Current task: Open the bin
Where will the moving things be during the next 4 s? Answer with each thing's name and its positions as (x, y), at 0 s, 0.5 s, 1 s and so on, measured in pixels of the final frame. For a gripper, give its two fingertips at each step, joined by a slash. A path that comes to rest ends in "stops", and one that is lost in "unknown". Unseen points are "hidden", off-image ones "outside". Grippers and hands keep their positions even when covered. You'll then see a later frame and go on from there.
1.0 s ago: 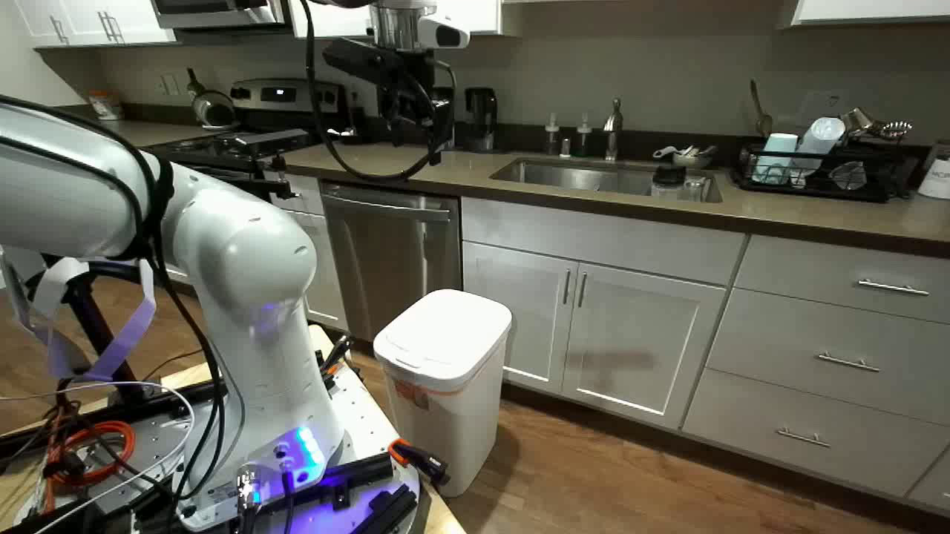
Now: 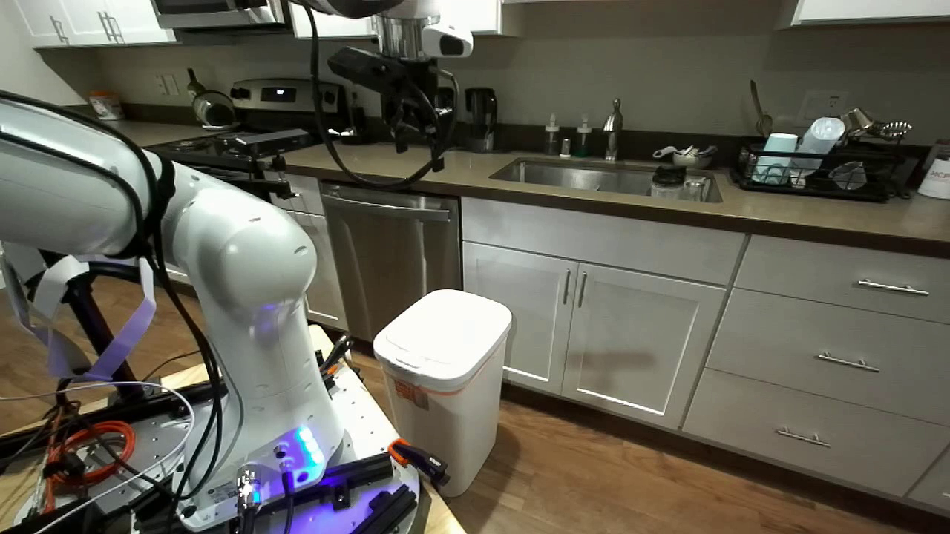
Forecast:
white bin lid: (445, 329) (445, 329) (445, 329) (445, 329) (445, 329) (445, 329) (449, 321) (455, 304) (462, 288)
robot gripper: (401, 151)/(438, 169) (415, 214)/(448, 231) (412, 267)/(432, 280) (403, 311)/(411, 317) (403, 339)/(408, 341) (411, 357)/(415, 358) (412, 358)/(417, 359) (409, 345)/(414, 346) (406, 332)/(411, 333)

